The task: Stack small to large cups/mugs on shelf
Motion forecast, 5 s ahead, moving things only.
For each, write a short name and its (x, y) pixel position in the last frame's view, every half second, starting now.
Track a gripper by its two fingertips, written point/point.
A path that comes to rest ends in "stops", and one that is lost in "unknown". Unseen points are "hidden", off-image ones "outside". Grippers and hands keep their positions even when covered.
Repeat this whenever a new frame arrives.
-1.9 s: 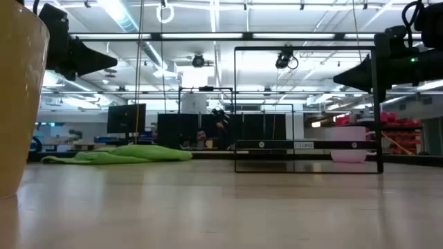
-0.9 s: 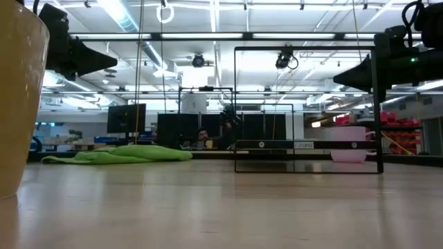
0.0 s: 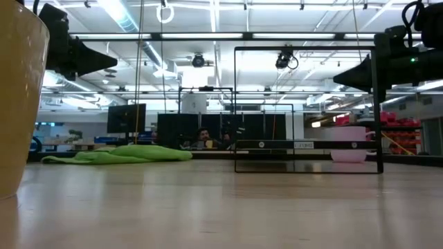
robot's left gripper: (116, 63)/(117, 63) (116, 63)/(117, 62) (116, 63)/(117, 63) (116, 63)/(117, 62) (116, 63)/(117, 62) (116, 62)/(117, 61) (116, 58)/(116, 56) (107, 45)/(107, 43) (106, 48)/(107, 46) (117, 63)/(118, 62) (128, 71)/(129, 70)
robot's right gripper: (334, 81)/(334, 81) (334, 81)/(334, 81) (334, 81)/(334, 81) (334, 81)/(334, 81) (334, 81)/(334, 81) (334, 68)/(334, 69) (338, 47)/(338, 48) (346, 44)/(347, 47) (341, 50)/(343, 53) (347, 49)/(350, 49) (353, 64)/(357, 64)

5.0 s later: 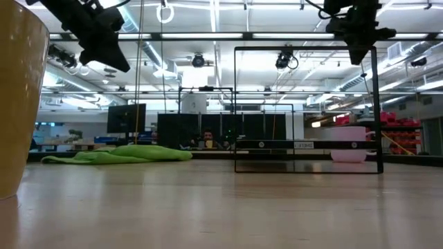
pink mug: (350, 144) (350, 144) (350, 144) (350, 144) (350, 144) (350, 144) (349, 144) (349, 144) (344, 136) (341, 91) (315, 73)
robot's right gripper: (353, 64)/(357, 64) (338, 68)/(342, 69) (327, 98)/(331, 98) (330, 111)/(337, 111) (332, 126)/(339, 126) (327, 128)/(334, 128) (328, 133)/(335, 133) (332, 133)/(333, 133) (329, 122)/(329, 122) (327, 75)/(327, 75) (304, 60)/(304, 60)

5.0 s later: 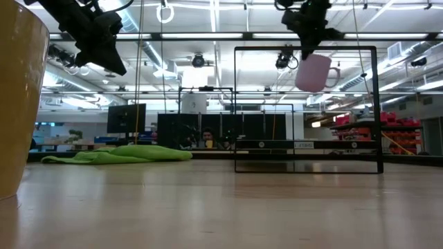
pink mug: (315, 73) (291, 91) (276, 107) (272, 118) (272, 124) (271, 124) (269, 124) (270, 127) stops
robot's right gripper: (304, 60)/(304, 60) (281, 79)/(281, 79) (267, 96)/(267, 96) (261, 105)/(261, 105) (262, 112)/(262, 112) (260, 112)/(260, 112) (259, 112)/(259, 112) (259, 116)/(259, 116) (253, 116)/(256, 116) (253, 116)/(256, 116) (257, 93)/(260, 94)

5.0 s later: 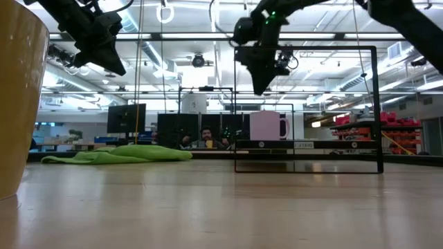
pink mug: (267, 127) (267, 127) (267, 127) (267, 127) (265, 126) (264, 124) (263, 124) (262, 124) (262, 124) (260, 124) (258, 124)
black metal frame shelf: (302, 119) (302, 119) (302, 119) (302, 118) (301, 115) (300, 112) (300, 111) (300, 111) (300, 111) (296, 110) (289, 110)
robot's right gripper: (257, 93)/(260, 94) (271, 95)/(271, 95) (287, 104)/(287, 104) (287, 103)/(287, 103) (282, 102)/(282, 102) (280, 100)/(280, 100) (282, 97)/(282, 97) (304, 69)/(304, 69) (340, 83)/(340, 83) (333, 134)/(333, 134) (326, 148)/(326, 148)

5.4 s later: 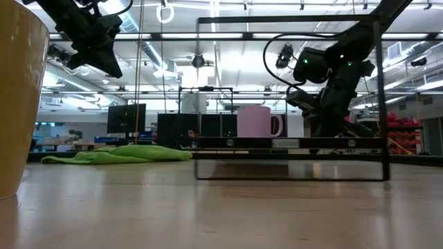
pink mug: (256, 124) (248, 124) (246, 124) stops
black metal frame shelf: (284, 110) (272, 109) (269, 109) (265, 109) stops
robot's left gripper: (120, 77)/(121, 77) (120, 77)/(121, 77) (120, 77)/(121, 77) (120, 77)/(121, 77) (104, 85)/(105, 85) (99, 81)/(100, 81) (102, 81)/(102, 81) (106, 79)/(107, 78) (112, 76)/(113, 75) stops
robot's right gripper: (312, 153)/(312, 153) (303, 149)/(303, 149) (302, 149)/(302, 149) (300, 149)/(300, 149) (305, 120)/(305, 121) (312, 60)/(313, 61) (335, 13)/(335, 14) outside outside outside outside

